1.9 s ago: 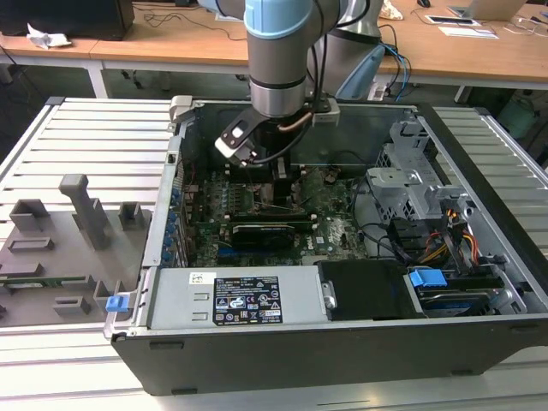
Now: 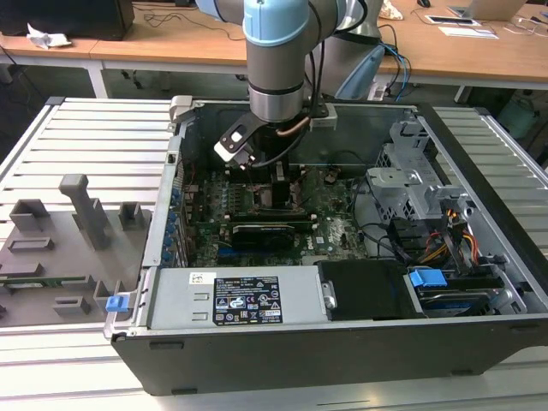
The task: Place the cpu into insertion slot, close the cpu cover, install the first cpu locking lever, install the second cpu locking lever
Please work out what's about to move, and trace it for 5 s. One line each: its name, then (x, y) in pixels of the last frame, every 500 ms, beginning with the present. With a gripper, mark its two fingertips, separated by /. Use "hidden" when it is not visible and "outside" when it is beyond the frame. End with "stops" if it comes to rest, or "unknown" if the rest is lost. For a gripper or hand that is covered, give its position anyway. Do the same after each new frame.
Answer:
gripper: (278, 209)/(275, 187) (278, 208)/(275, 186) (278, 206)/(275, 188) (278, 206)/(275, 187) (278, 204)/(276, 186) (278, 202)/(277, 188) (278, 197)/(277, 193) (278, 195)/(278, 195) stops

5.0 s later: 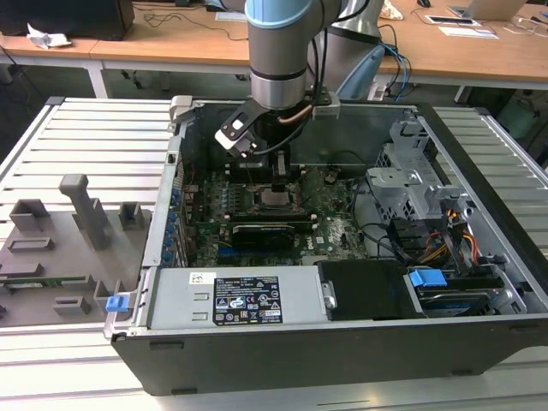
gripper: (278, 192)/(278, 192) (278, 191)/(278, 190) (278, 189)/(278, 189) (279, 185)/(279, 184) (280, 176)/(280, 175) (282, 174)/(282, 174) (286, 174)/(286, 174) (288, 173)/(288, 173) (289, 171)/(289, 171) (293, 171)/(293, 171) (298, 171)/(298, 171)

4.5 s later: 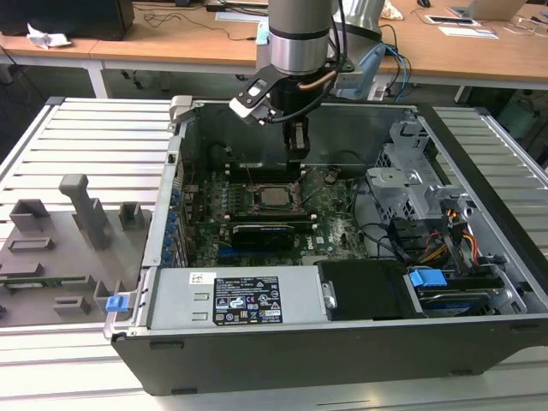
gripper: (293, 171)/(293, 171) (298, 171)/(298, 171) (302, 168)/(302, 168) (308, 168)/(308, 168) (314, 165)/(314, 165) (318, 165)/(318, 165) (323, 165)/(323, 165) (327, 165)/(327, 165) (333, 165)/(332, 165) (333, 169)/(333, 169) (332, 174)/(332, 174)

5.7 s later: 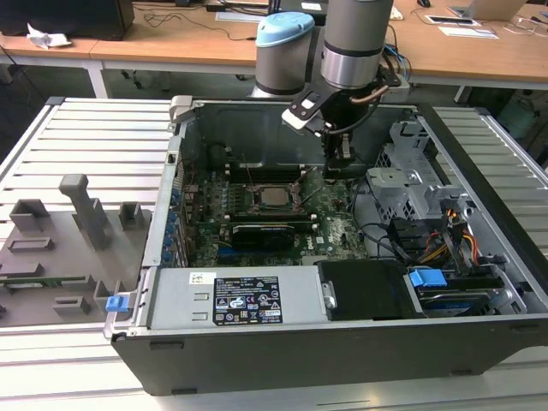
metal CPU cover: (310, 186) (308, 185) (306, 185) (305, 184) (304, 184) (303, 183) (302, 183) stops
gripper: (330, 178)/(330, 178) (327, 178)/(327, 178) (324, 178)/(324, 178) (323, 179)/(323, 178) (320, 179)/(320, 178) (318, 179)/(318, 178) (317, 179)/(317, 178) (316, 179)/(316, 178) (315, 179)/(314, 178) stops

